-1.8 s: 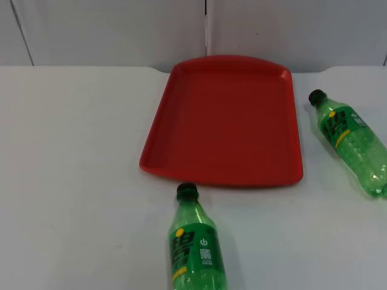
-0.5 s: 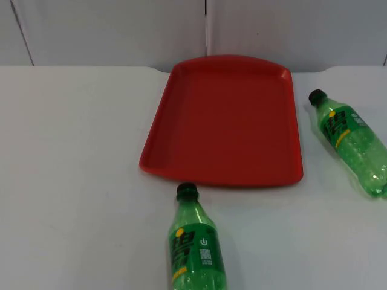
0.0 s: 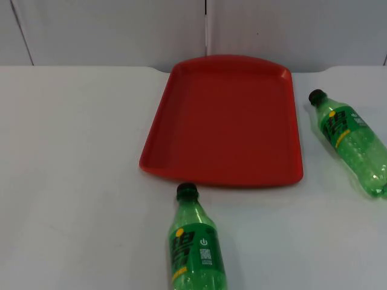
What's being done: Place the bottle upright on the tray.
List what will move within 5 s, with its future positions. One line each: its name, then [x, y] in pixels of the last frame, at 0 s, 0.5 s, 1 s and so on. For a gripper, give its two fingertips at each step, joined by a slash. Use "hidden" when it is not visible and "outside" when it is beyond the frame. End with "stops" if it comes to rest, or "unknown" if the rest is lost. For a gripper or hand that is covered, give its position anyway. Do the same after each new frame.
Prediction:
green plastic soda bottle: [197, 254] [197, 254] [197, 254] [197, 254] [197, 254] [197, 254] [197, 254] [197, 254] [197, 253] [197, 252] [211, 178]
left gripper: outside [0, 160]/[42, 128] [35, 186]/[98, 162] [76, 215]/[161, 201] [112, 239]/[203, 228] [152, 236]/[241, 234] [145, 248]/[230, 243] [152, 259]/[235, 254] [164, 258]/[225, 254] [169, 257]/[221, 253] [187, 171]/[234, 167]

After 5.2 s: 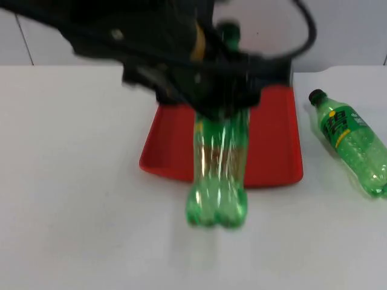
green plastic soda bottle: [221, 129] [176, 42] [158, 18] [199, 2] hidden [220, 4] hidden [213, 2] [233, 15] [230, 46] [212, 66]
left gripper: [200, 114]/[243, 110] outside outside outside outside outside outside outside outside [225, 6]/[256, 13] [203, 35]/[233, 41]

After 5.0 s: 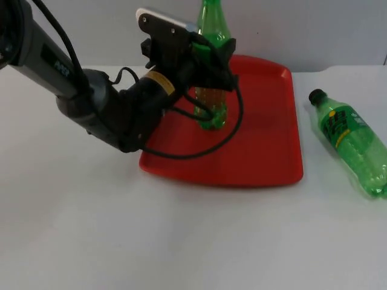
left gripper: [203, 35]/[233, 41] [200, 34]/[235, 42] [195, 33]/[243, 44] [195, 35]/[243, 48] [180, 44]/[229, 54] [173, 45]/[229, 57] [166, 41]/[227, 57] outside outside outside outside

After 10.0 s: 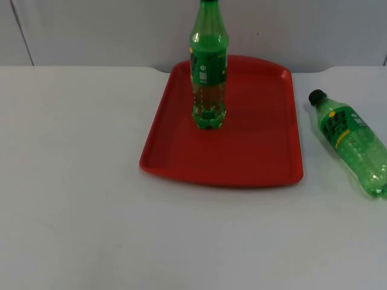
green plastic soda bottle: [353, 143] [353, 143] [353, 143] [353, 143] [353, 143] [353, 143] [353, 143] [353, 143] [354, 143] [355, 142] [357, 130]
right gripper: outside outside outside outside outside [339, 65]/[386, 62] [323, 99]/[378, 93] [310, 130]/[370, 121] [312, 140]/[364, 128] [321, 140]/[360, 128] [325, 127]/[362, 116]

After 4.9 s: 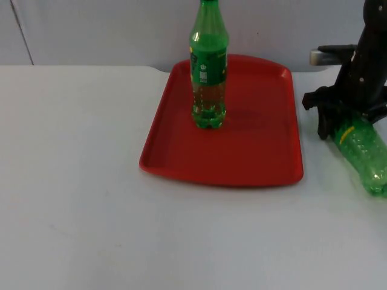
green plastic soda bottle: [356, 141] [360, 86] [351, 43] [304, 9] [287, 3] [296, 6] [283, 20] [271, 33] [264, 44] [265, 48] [267, 47]
right gripper: [323, 138]/[360, 127] [334, 82]/[372, 74] [325, 31]/[366, 27] outside outside outside outside outside [246, 34]/[264, 22] [248, 39]/[266, 27] [250, 38]/[268, 26]

